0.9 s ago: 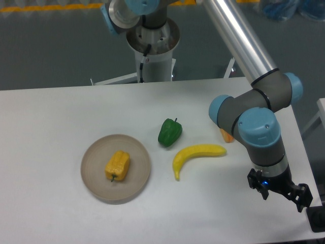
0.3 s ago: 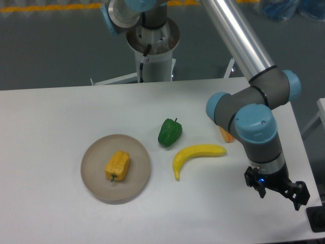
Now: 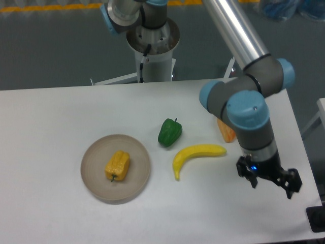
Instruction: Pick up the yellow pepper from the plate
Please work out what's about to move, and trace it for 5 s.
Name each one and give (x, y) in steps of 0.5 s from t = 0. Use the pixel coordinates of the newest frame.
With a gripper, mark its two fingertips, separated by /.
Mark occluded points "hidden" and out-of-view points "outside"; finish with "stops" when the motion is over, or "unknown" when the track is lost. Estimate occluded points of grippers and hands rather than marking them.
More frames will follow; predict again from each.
yellow pepper: (117, 166) (117, 166) (117, 166) (117, 166) (117, 166) (117, 166) (117, 166) (117, 166) (117, 167) (135, 172) (189, 160)
gripper: (292, 198)/(259, 188) (240, 155)/(208, 150) (181, 152)/(151, 147) (146, 154)/(118, 147) (138, 161)/(111, 154) (132, 165)/(107, 158) (130, 165)/(105, 158) (127, 166)/(112, 162) (125, 166)/(113, 163) (135, 173)/(123, 169) (212, 157)/(198, 153)

